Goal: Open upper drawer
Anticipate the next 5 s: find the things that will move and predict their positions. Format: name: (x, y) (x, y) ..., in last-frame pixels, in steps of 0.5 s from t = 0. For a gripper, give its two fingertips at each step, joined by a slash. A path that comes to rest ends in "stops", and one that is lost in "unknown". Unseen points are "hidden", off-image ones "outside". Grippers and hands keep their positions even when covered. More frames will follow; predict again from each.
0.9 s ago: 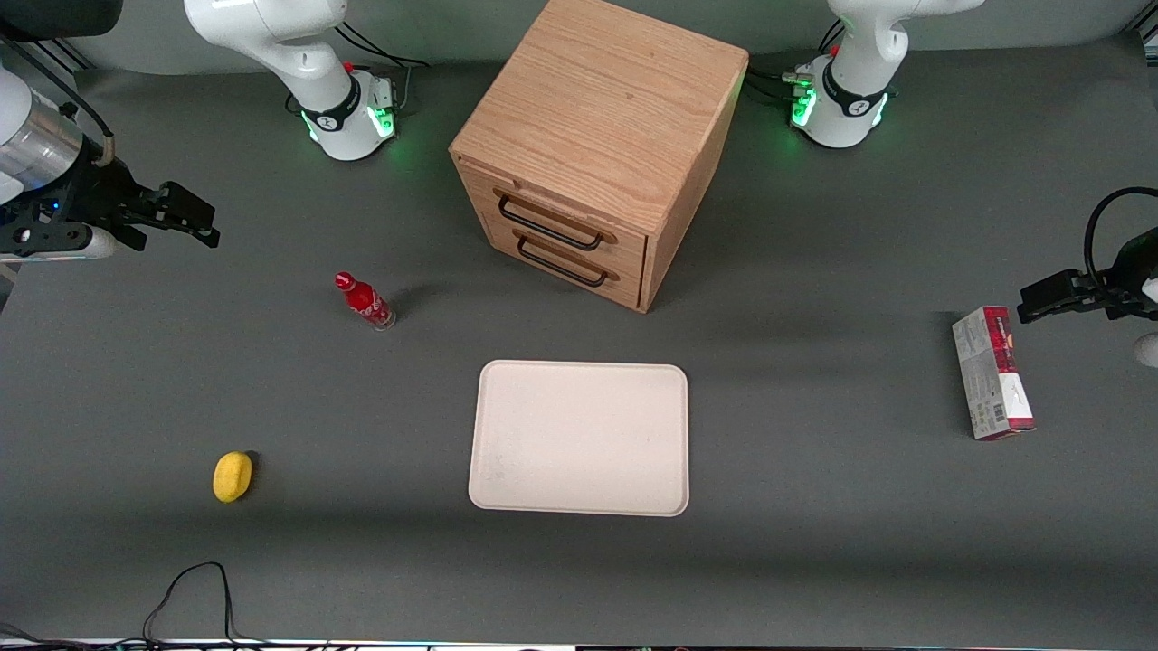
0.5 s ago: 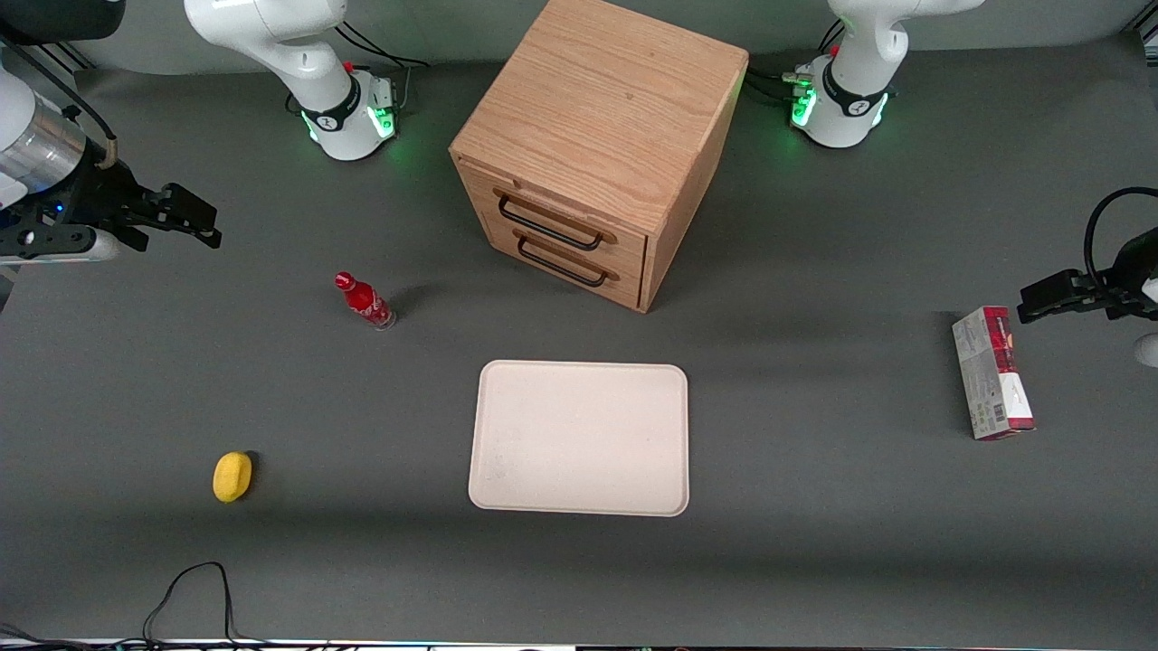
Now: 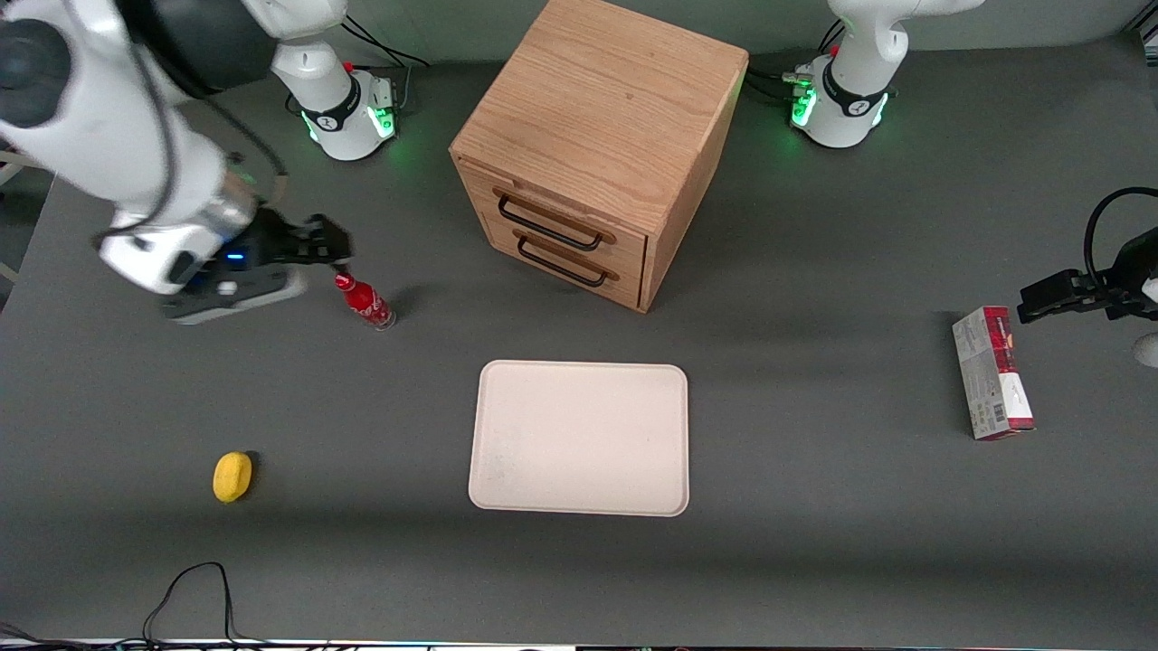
wooden upper drawer with black handle: (590, 154) (590, 154) (590, 154) (587, 157) (586, 160) (580, 171) (572, 186) (566, 197) (562, 204) (559, 210) (557, 213)
gripper: (277, 288)/(345, 269) (451, 229)/(503, 184) (497, 236)/(529, 181) (514, 265)/(541, 212) (522, 268)/(548, 216) (518, 279)/(543, 227) (502, 297)/(526, 243) (494, 307)/(516, 253) (477, 318)/(498, 263) (478, 324)/(498, 269) (491, 345)/(512, 292)

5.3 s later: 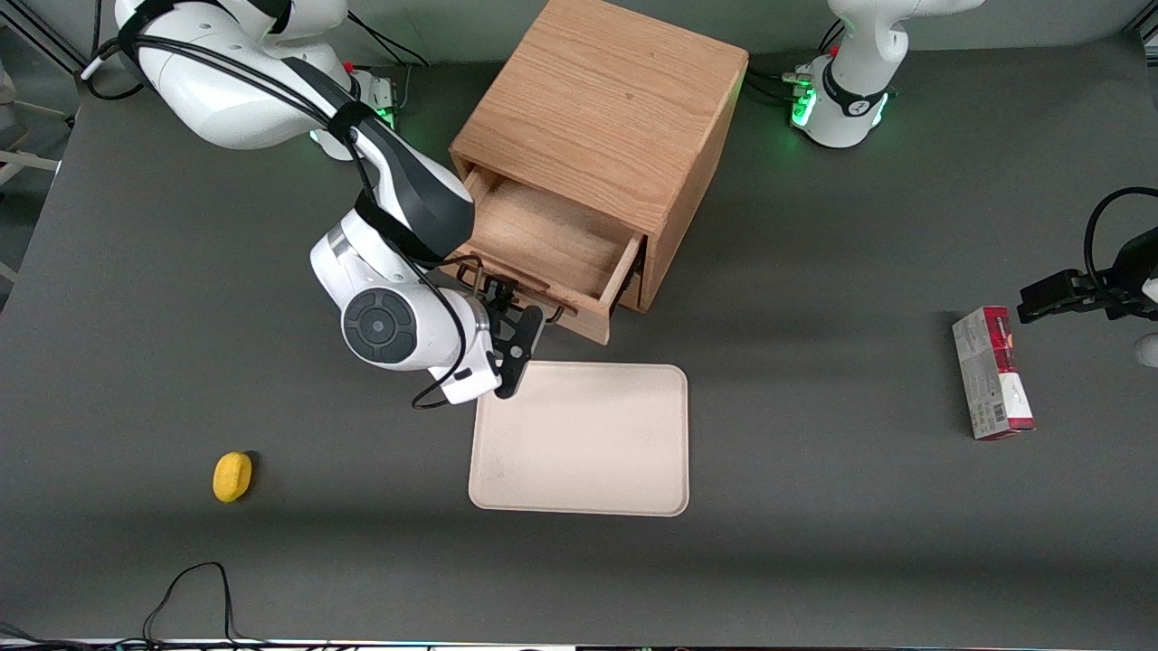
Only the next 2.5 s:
wooden upper drawer with black handle: (555, 215) (533, 259) (516, 290) stops
gripper: (492, 355)/(512, 302) (455, 403)/(479, 349) (413, 439)/(445, 386) (391, 453)/(431, 396) (281, 387)/(347, 348) (151, 248)/(219, 240)

